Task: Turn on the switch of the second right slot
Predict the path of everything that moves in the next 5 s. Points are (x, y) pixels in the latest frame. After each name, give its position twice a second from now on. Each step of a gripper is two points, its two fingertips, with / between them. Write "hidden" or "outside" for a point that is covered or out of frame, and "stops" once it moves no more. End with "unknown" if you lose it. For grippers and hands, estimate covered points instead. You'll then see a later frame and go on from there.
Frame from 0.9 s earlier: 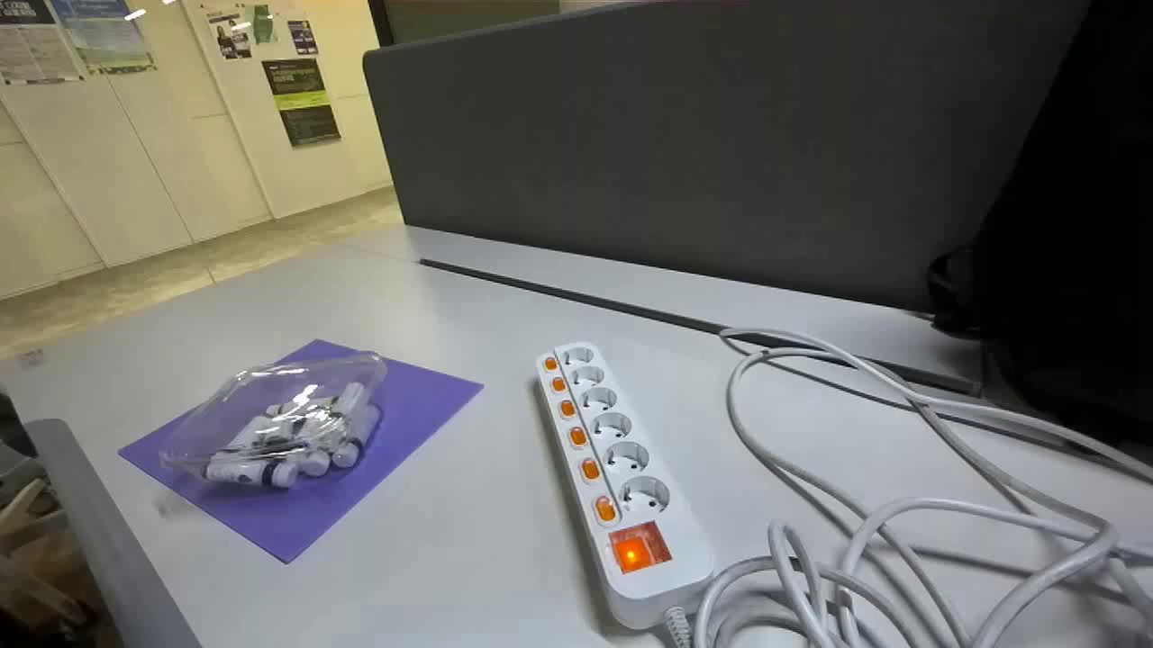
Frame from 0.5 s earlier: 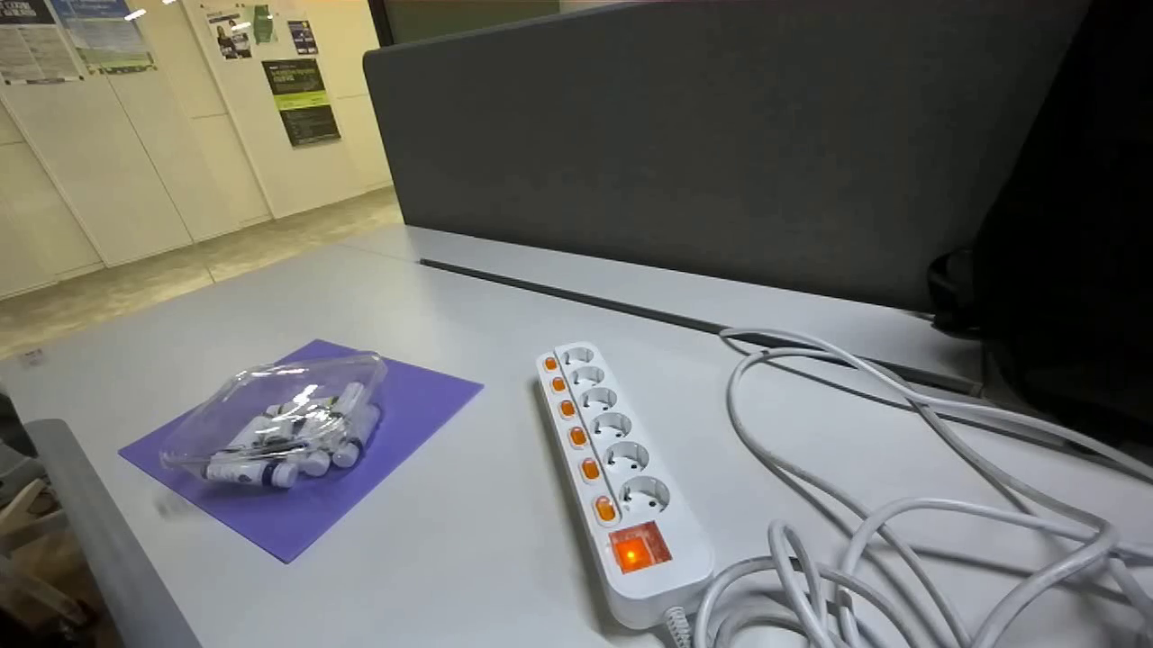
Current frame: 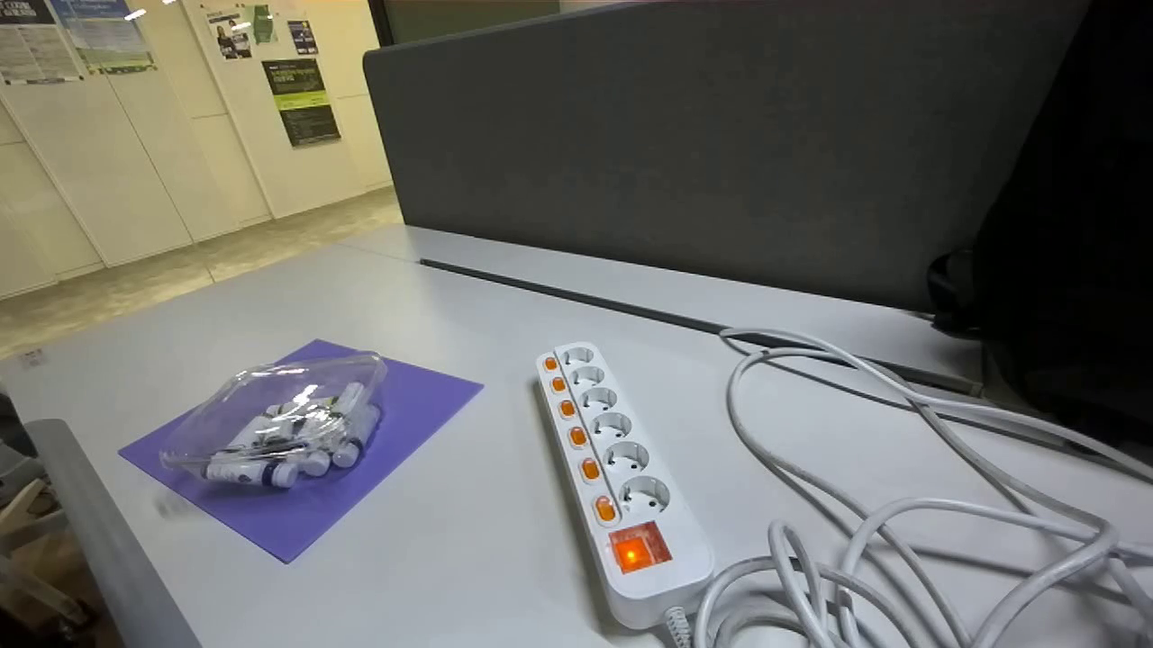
gripper: outside outside outside (421, 15)/(369, 48) (521, 123)/(518, 124) (544, 205)/(543, 205) (545, 225)/(545, 224) (564, 301)/(563, 301) (587, 364)/(586, 364) (589, 414)/(588, 414) (593, 443)/(593, 442)

